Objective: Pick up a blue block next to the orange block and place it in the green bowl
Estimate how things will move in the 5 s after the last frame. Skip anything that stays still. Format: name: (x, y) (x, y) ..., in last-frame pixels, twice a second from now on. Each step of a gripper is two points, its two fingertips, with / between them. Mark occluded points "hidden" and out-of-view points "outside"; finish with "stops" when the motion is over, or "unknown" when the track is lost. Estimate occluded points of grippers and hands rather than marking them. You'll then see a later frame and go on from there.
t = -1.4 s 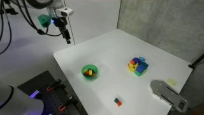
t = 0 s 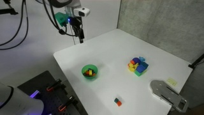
gripper: (81, 43)/(77, 37) (96, 48)/(92, 42) (105, 61)/(100, 54) (111, 76)/(106, 67) (112, 82)/(111, 72) (113, 82)/(113, 72) (115, 86)/(116, 76) (116, 94)/(119, 84) (115, 101)/(119, 92) (115, 103)/(119, 94) (114, 104)/(119, 95)

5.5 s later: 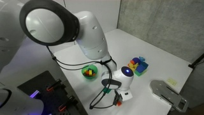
dark teal block: hidden (116, 100) (116, 98) (113, 86) (109, 75) (99, 71) (93, 70) (91, 71) (91, 72) stops
gripper: (115, 103)/(119, 94) (115, 102)/(118, 96) (116, 99)/(118, 96) (116, 87)/(117, 84) (108, 76)/(108, 73) (98, 72)/(97, 69) (92, 72)/(91, 70) (90, 71)/(89, 69) (90, 72)/(88, 70) (90, 73)/(88, 71) (91, 74)/(88, 70)

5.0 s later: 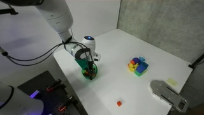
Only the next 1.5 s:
gripper: (91, 74)/(88, 70) (93, 73)/(88, 67) (96, 66)/(90, 60) (96, 59)/(90, 52)

